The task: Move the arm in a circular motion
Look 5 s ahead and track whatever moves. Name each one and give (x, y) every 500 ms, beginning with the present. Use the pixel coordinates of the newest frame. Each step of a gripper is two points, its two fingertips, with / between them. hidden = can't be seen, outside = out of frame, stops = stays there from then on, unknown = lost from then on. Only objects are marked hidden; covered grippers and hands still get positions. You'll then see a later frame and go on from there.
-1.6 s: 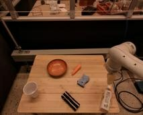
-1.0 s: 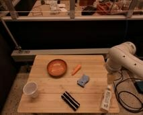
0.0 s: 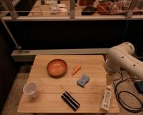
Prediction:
robot's right gripper: (109, 84)/(104, 67) (101, 85)/(96, 69) (93, 87)/(88, 70) (84, 86)/(78, 69) (77, 86)/(71, 70) (74, 86)/(67, 70) (73, 85)/(66, 70) (73, 84)/(65, 69) (72, 82)/(65, 68) (72, 80)/(65, 66) (73, 78)/(66, 65)

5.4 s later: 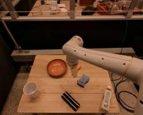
robot's right gripper: (75, 76)/(69, 63) (78, 75)/(72, 62) (81, 75)/(76, 61) (85, 76)/(80, 62) (89, 77)/(84, 63) (91, 79)/(86, 64) (91, 80)/(86, 65) (88, 80)/(83, 66) (86, 81)/(81, 67) (84, 81)/(79, 67) (83, 81)/(78, 67)

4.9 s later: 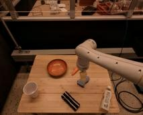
robot's right gripper: (83, 81)/(78, 67) (82, 80)/(77, 66) (81, 79)/(76, 65) (82, 78)/(77, 64) (83, 77)/(79, 63) (85, 77)/(81, 63) (87, 78)/(83, 64) (92, 75)/(89, 62) (100, 78)/(98, 64) (103, 91)/(100, 74) (96, 99)/(91, 81)

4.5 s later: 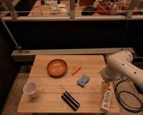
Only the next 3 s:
robot's right gripper: (103, 91)/(100, 74) (96, 99)/(91, 81) (79, 96)/(71, 79) (69, 84)/(62, 71) (74, 72)/(69, 60) (87, 69)/(84, 58) (102, 74)/(99, 61)

